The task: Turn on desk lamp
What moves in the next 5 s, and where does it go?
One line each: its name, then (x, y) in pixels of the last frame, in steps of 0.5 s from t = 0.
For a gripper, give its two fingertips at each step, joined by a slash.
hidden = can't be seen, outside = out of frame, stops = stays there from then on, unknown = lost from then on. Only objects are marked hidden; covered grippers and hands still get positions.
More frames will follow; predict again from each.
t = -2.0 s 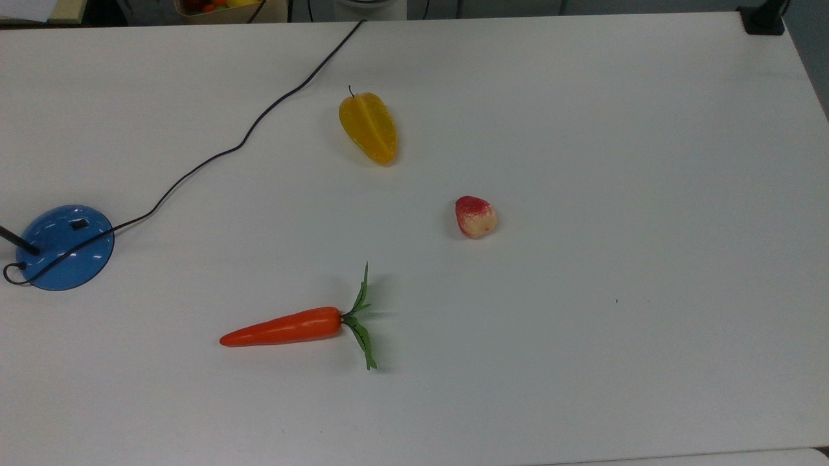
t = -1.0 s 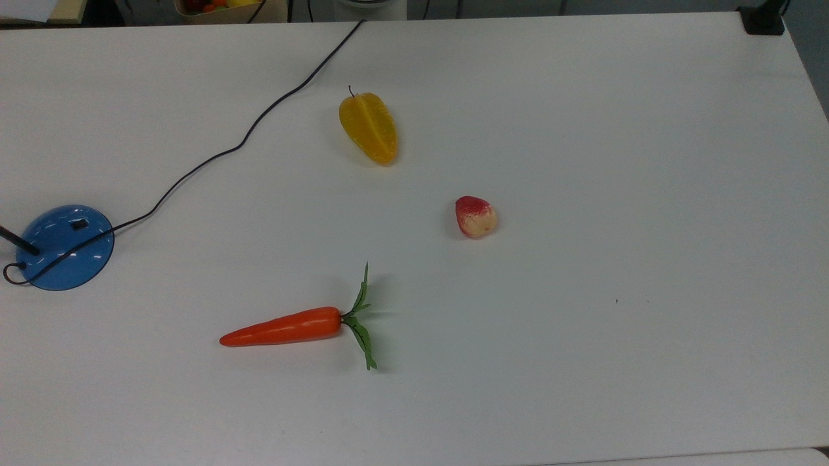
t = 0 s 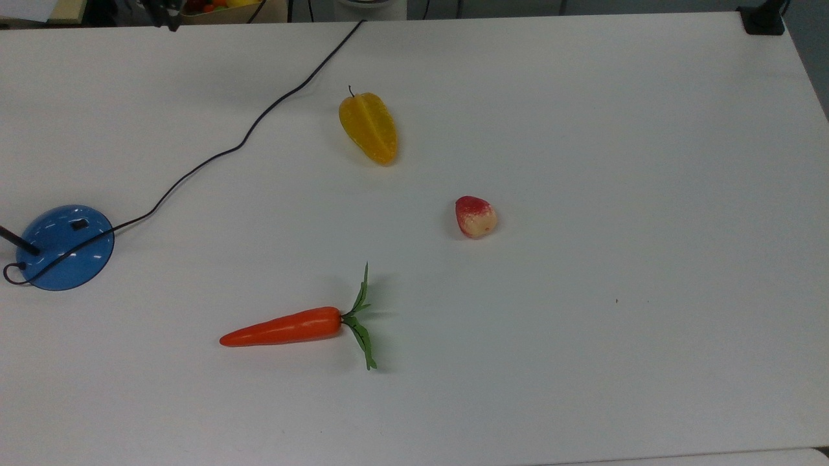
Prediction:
gripper: (160, 25)/(175, 28) (122, 72)/(122, 73) (71, 128)/(72, 128) (64, 174)/(64, 175) (58, 202)/(59, 202) (61, 208)/(61, 209) (66, 216)/(66, 217) (67, 225)/(67, 225) stops

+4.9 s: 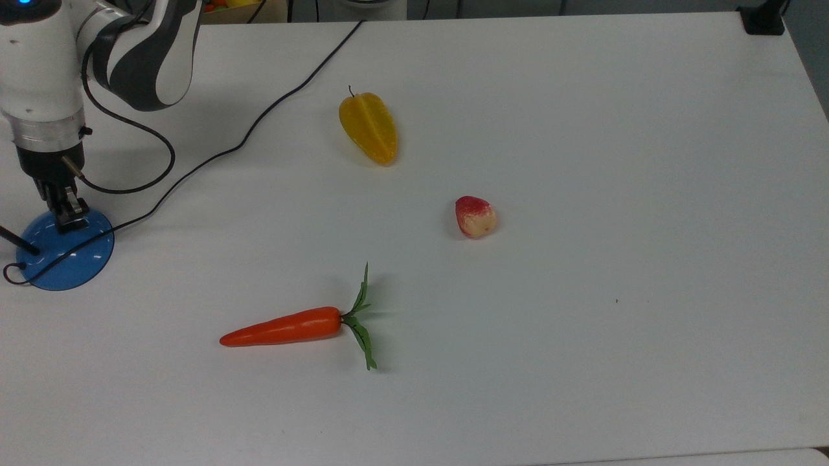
gripper: (65, 231)/(65, 231) (60, 231)/(60, 231) (57, 231)/(57, 231) (65, 232)/(65, 232) (75, 232)/(76, 232) (75, 231)/(75, 231) (72, 229)/(72, 230) (70, 229)/(71, 229) (69, 229)/(70, 230) (120, 193)/(120, 193) (195, 87)/(195, 87)

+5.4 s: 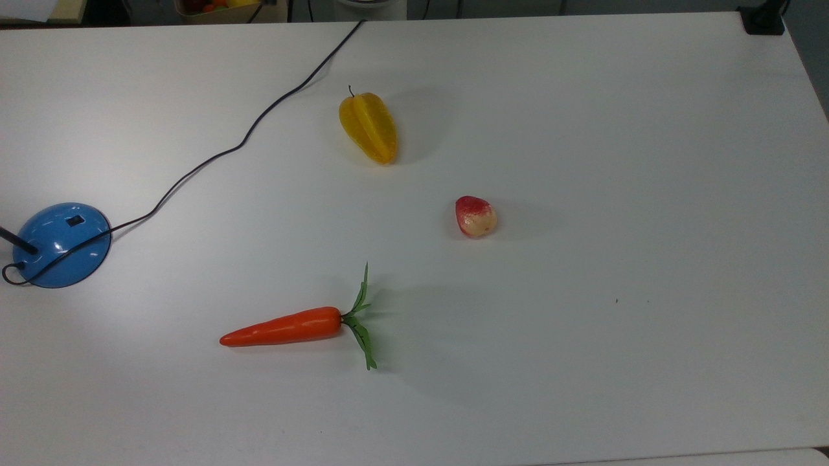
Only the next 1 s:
gripper: (265, 2)/(270, 2) outside outside

